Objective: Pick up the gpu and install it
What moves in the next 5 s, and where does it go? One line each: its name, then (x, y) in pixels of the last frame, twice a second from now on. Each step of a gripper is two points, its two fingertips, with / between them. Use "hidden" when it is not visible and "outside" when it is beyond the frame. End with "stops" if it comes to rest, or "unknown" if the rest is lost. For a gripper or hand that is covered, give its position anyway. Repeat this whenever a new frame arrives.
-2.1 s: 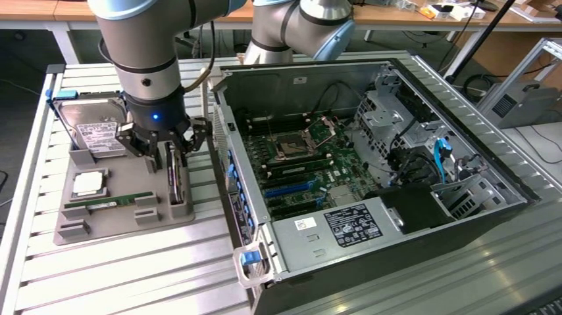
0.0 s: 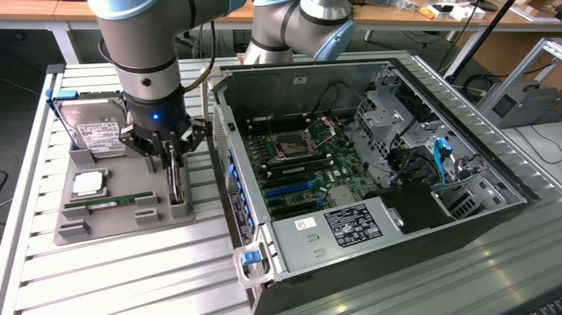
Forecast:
graphics card: (175, 176) (175, 176) (175, 176) (174, 174) (174, 173) (173, 171) (173, 170) (172, 169) stops
gripper: (178, 163)/(166, 165) (178, 163)/(166, 165) (178, 163)/(166, 165) (178, 162)/(166, 163) (177, 160)/(165, 161) (177, 159)/(165, 160) (177, 158)/(165, 159) (177, 156)/(165, 157) stops

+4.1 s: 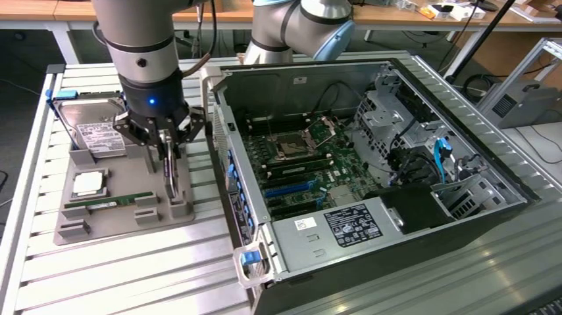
graphics card: (171, 167) (171, 166) (170, 165) (170, 163) (170, 162) (169, 161) (169, 160) (169, 159) stops
gripper: (176, 154)/(164, 155) (176, 153)/(164, 154) (176, 152)/(163, 153) (176, 150)/(163, 152) (175, 149)/(163, 151) (175, 148)/(163, 149) (175, 147)/(162, 149) stops

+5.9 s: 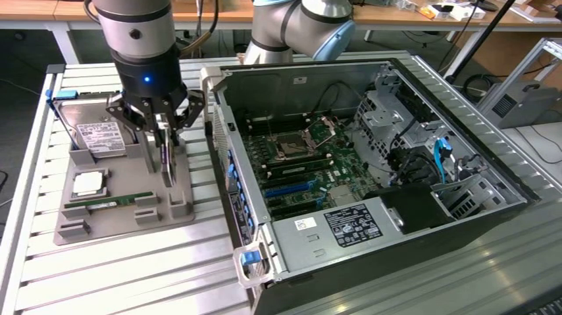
graphics card: (167, 154) (167, 152) (167, 151) (166, 150) (166, 149) (165, 148) (165, 147) stops

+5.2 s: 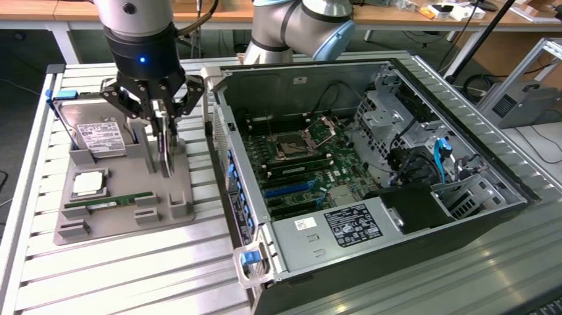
graphics card: (164, 142) (164, 140) (163, 138) (163, 136) (163, 134) (162, 131) (161, 128) (161, 125) (160, 120) (158, 115) (157, 109)
gripper: (172, 130)/(158, 131) (172, 129)/(158, 130) (171, 126)/(158, 127) (171, 125)/(157, 126) (171, 123)/(157, 124) (170, 121)/(156, 122) (170, 119)/(156, 120) (169, 115)/(155, 116) (168, 109)/(153, 109) (167, 101)/(152, 102) (166, 99)/(151, 100)

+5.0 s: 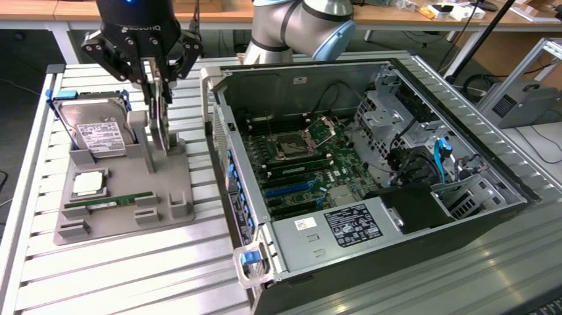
graphics card: (157, 109) (157, 108) (157, 106) (157, 104) (156, 102) (155, 100) (155, 98) (155, 96) (155, 93) stops
gripper: (166, 99)/(151, 100) (166, 97)/(151, 98) (166, 95)/(150, 96) (166, 94)/(150, 95) (165, 92)/(150, 93) (165, 91)/(149, 92) (165, 89)/(149, 90) (164, 87)/(148, 88) (164, 84)/(148, 85) stops

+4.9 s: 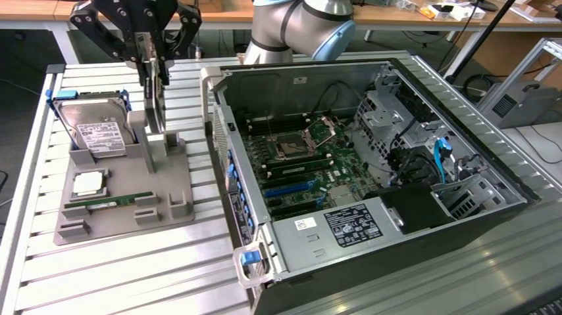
graphics card: (154, 90) (153, 88) (153, 86) (153, 84) (153, 83) (152, 80) (152, 78) (151, 76) (151, 74) stops
gripper: (163, 81)/(147, 81) (163, 79)/(147, 79) (163, 77)/(146, 78) (162, 75)/(146, 76) (162, 74)/(145, 74) (162, 72)/(145, 72) (161, 70)/(145, 71) (161, 69)/(144, 69) (161, 66)/(144, 66) stops

